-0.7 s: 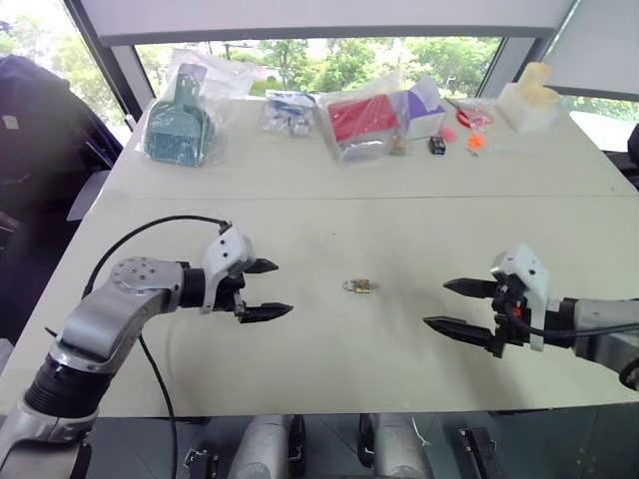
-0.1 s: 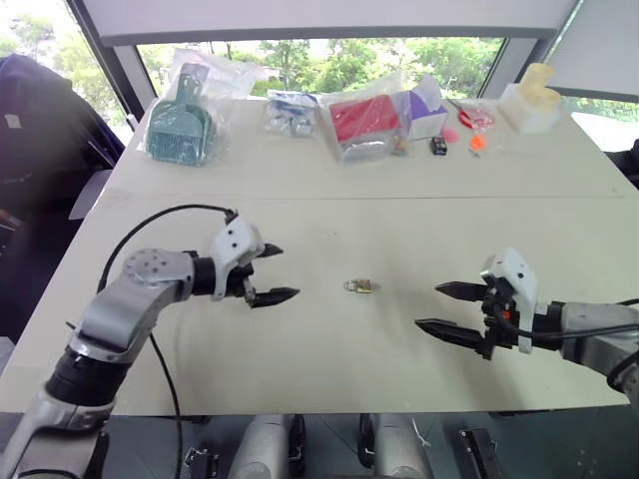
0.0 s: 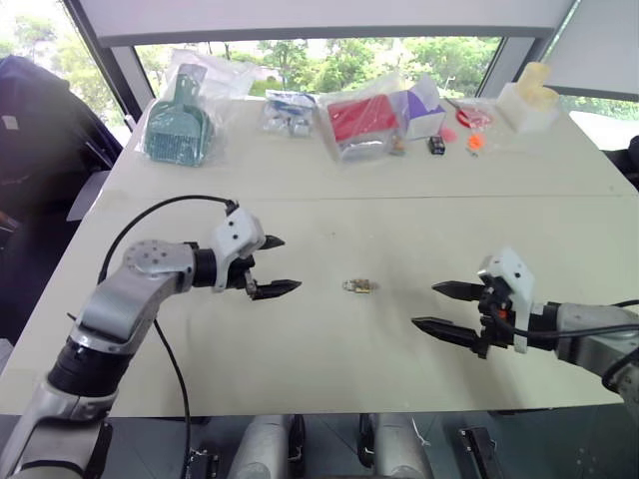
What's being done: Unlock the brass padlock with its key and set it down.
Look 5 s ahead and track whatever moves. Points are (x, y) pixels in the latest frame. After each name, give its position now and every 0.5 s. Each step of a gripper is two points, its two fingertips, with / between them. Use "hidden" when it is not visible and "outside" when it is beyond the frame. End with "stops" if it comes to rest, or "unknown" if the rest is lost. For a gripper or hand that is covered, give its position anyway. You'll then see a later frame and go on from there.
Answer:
brass padlock: (358, 285) (362, 286) (365, 287) (365, 288) (369, 252) (374, 215) (375, 208) (377, 202) (376, 188) (378, 181) (382, 182)
silver key: (374, 285) (377, 287) (381, 288) (381, 288) (387, 251) (394, 212) (395, 204) (397, 200) (395, 186) (398, 179) (403, 180)
left gripper: (286, 242)/(303, 282) (344, 258)/(348, 297) (380, 269)/(377, 306) (372, 277)/(370, 302) (375, 244)/(373, 264) (380, 207)/(379, 225) (380, 197)/(380, 218) (383, 190)/(383, 212) (382, 176)/(380, 198) (384, 169)/(382, 191) (388, 170)/(386, 192)
right gripper: (431, 287)/(410, 320) (430, 286)/(405, 315) (428, 284)/(399, 309) (427, 280)/(397, 306) (423, 253)/(396, 268) (416, 223)/(394, 226) (400, 205)/(390, 205) (395, 198)/(391, 199) (394, 182)/(390, 183) (397, 174)/(393, 175) (399, 176)/(390, 179)

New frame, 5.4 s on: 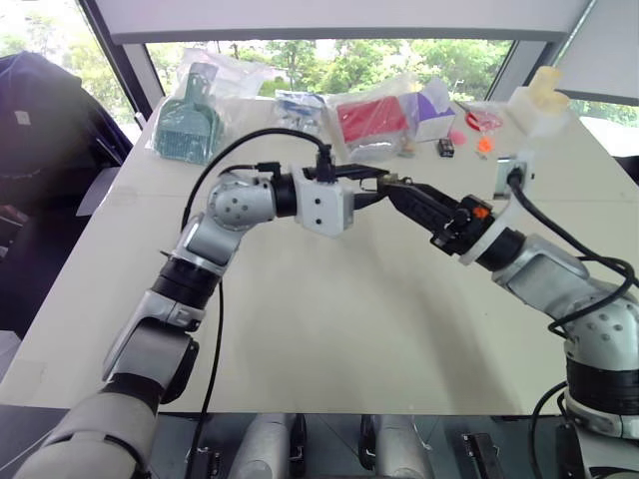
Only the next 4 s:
silver key: (405, 182) (402, 181) (395, 180) (403, 178) (401, 179) (398, 186) (395, 192) stops
left gripper: (390, 172)/(387, 195) (392, 166)/(388, 204) (394, 157)/(388, 219) (359, 140)/(371, 196) (351, 137)/(367, 188) (355, 128)/(370, 180) (356, 125)/(371, 179) (354, 125)/(371, 178) (354, 118)/(371, 173)
right gripper: (397, 181)/(382, 187) (389, 185)/(382, 188) (381, 186)/(377, 188) (387, 184)/(383, 186) (385, 185)/(381, 186) (382, 189)/(378, 191) (380, 193)/(376, 195) stops

